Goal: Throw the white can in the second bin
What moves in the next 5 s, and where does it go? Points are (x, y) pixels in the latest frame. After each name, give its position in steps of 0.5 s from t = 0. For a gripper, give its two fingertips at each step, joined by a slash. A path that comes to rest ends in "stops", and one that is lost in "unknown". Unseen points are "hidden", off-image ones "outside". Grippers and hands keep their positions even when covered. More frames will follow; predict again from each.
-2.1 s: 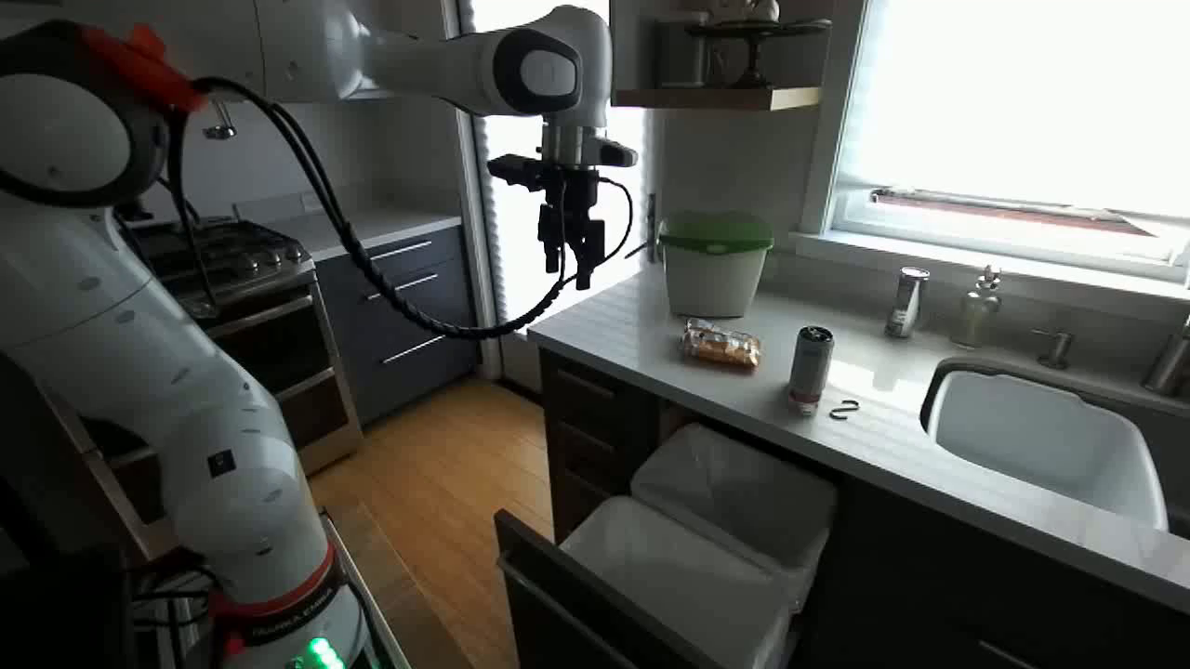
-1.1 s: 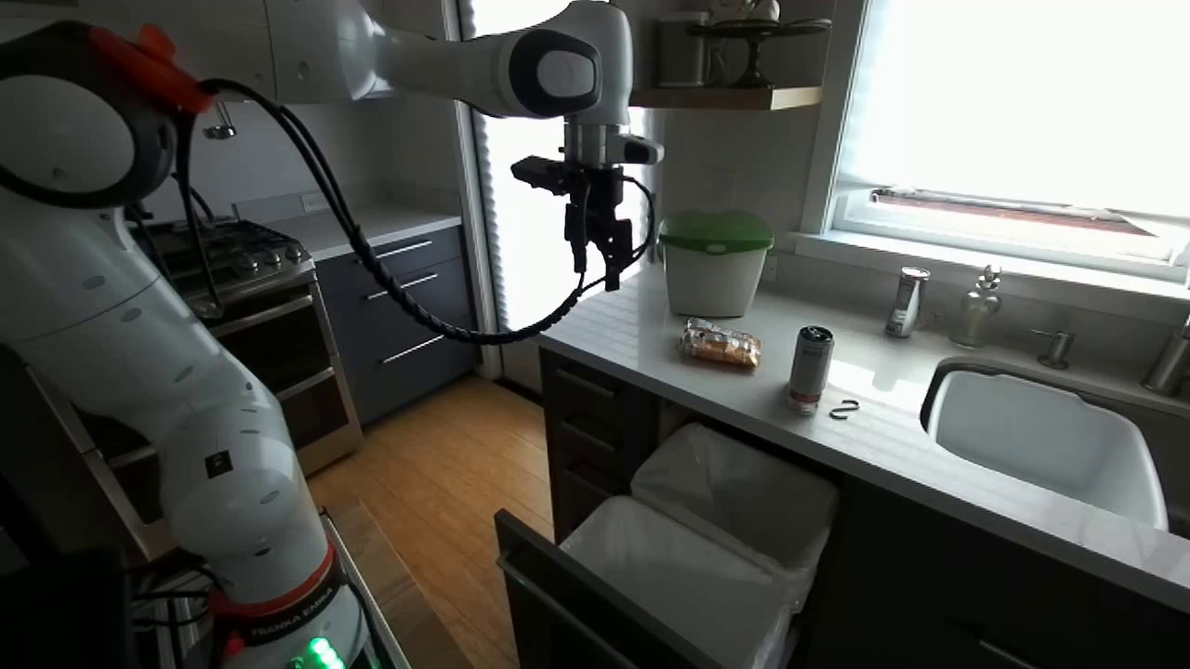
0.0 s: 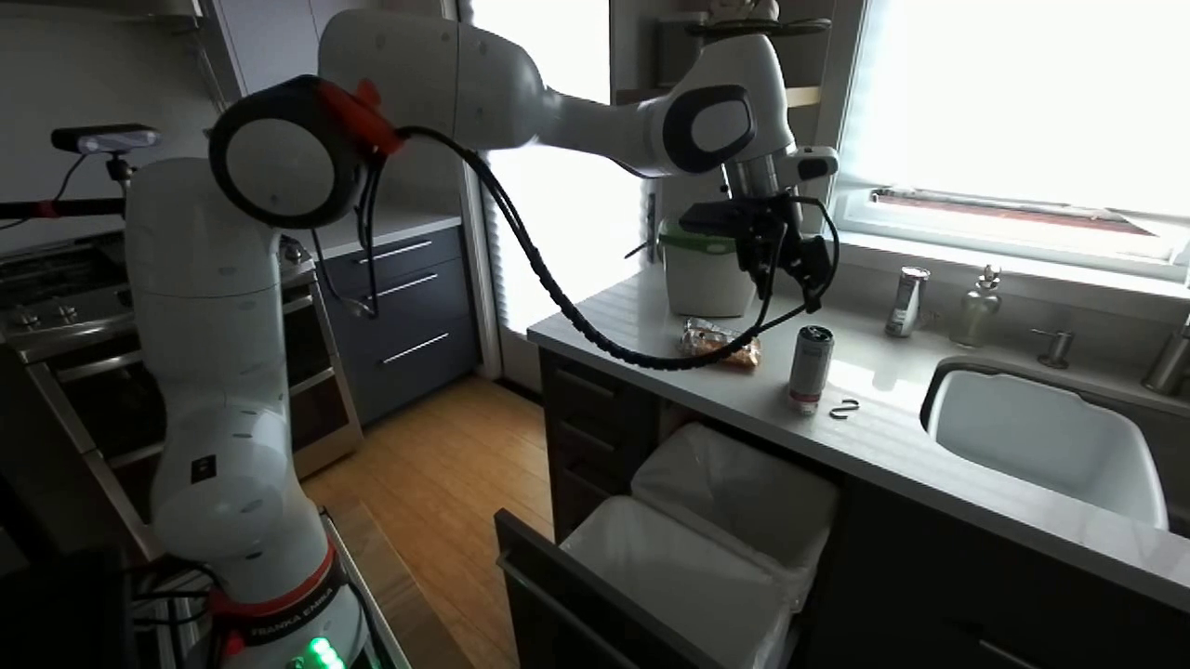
gripper: (813, 311)/(768, 300) (836, 318)/(791, 306) (831, 317)/(787, 305) (826, 329)/(784, 315) (829, 340)/(795, 318) (826, 345)/(804, 318) (820, 351)/(806, 323) (819, 358)/(808, 331) (820, 355)/(813, 337) (811, 345)/(801, 329) (800, 347)/(782, 332)

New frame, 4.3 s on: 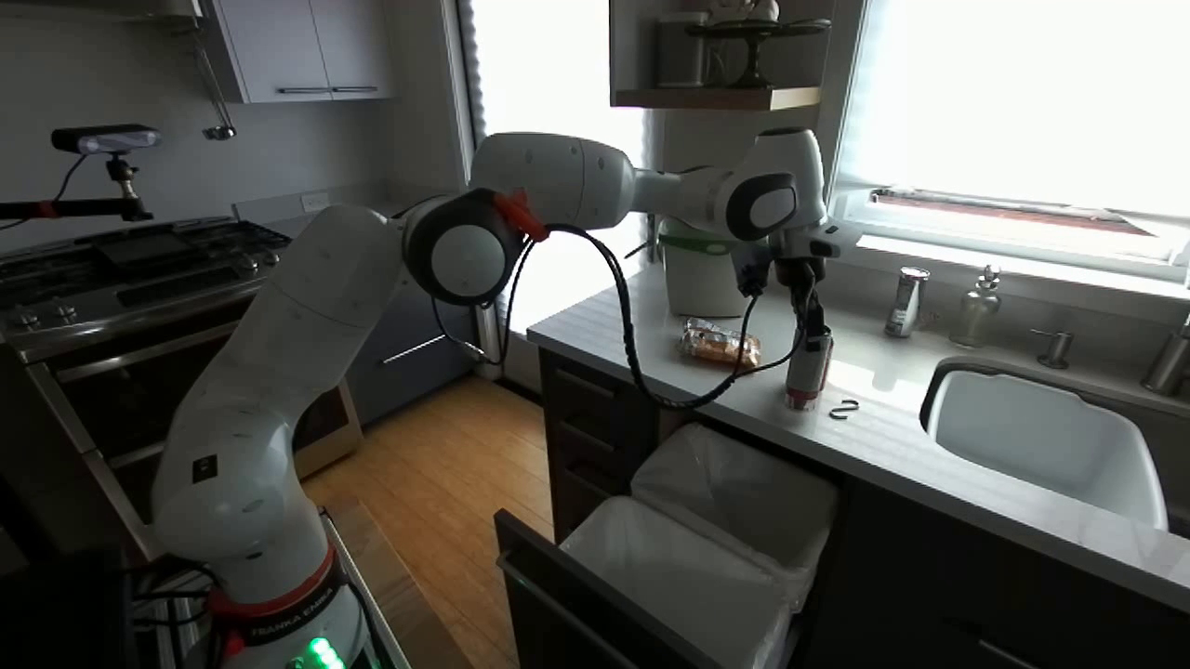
white can: (807, 368) (796, 372) (784, 376) (773, 379) (751, 394) (730, 408) (736, 435) (742, 458) (743, 465) (744, 483) (757, 491)
gripper: (815, 351)/(807, 334) (801, 342)/(787, 327) (794, 361)/(771, 348) (780, 362)/(751, 352) (758, 379)/(730, 366) (740, 393)/(710, 380) (742, 437)/(711, 422) (752, 458)/(722, 442) (752, 460)/(723, 445) (756, 484)/(726, 469) (774, 483)/(742, 470)

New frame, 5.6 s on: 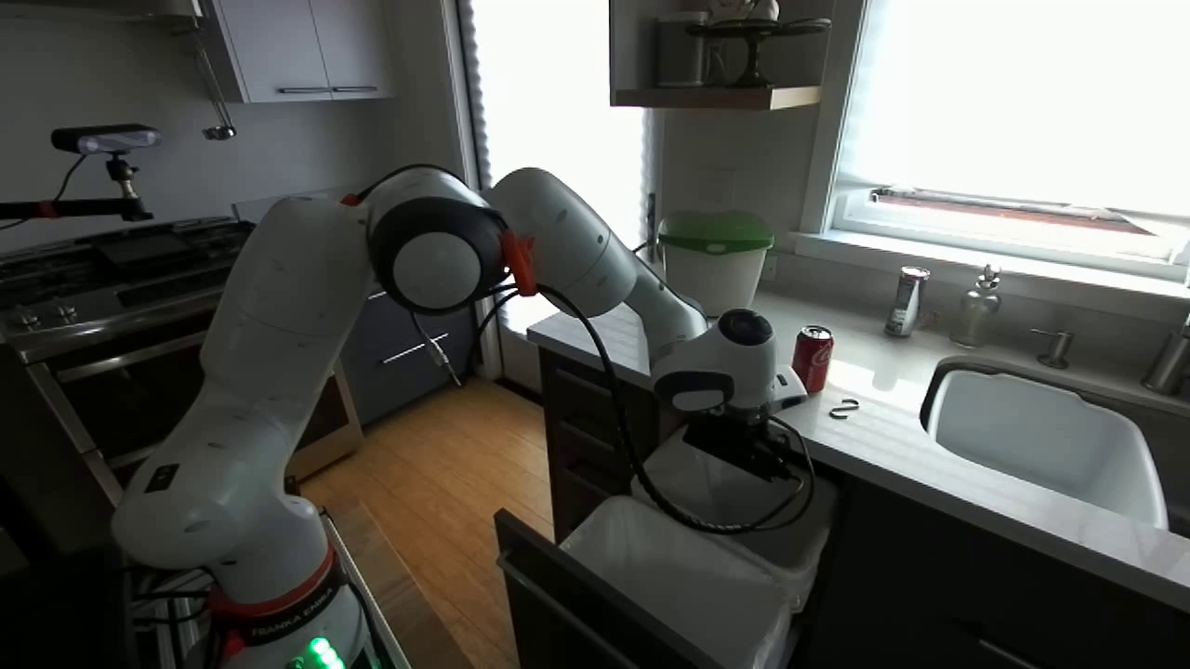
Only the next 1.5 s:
gripper: (767, 467)/(722, 448) (737, 461)/(691, 434) (755, 433)/(704, 404) (783, 359)/(733, 332)

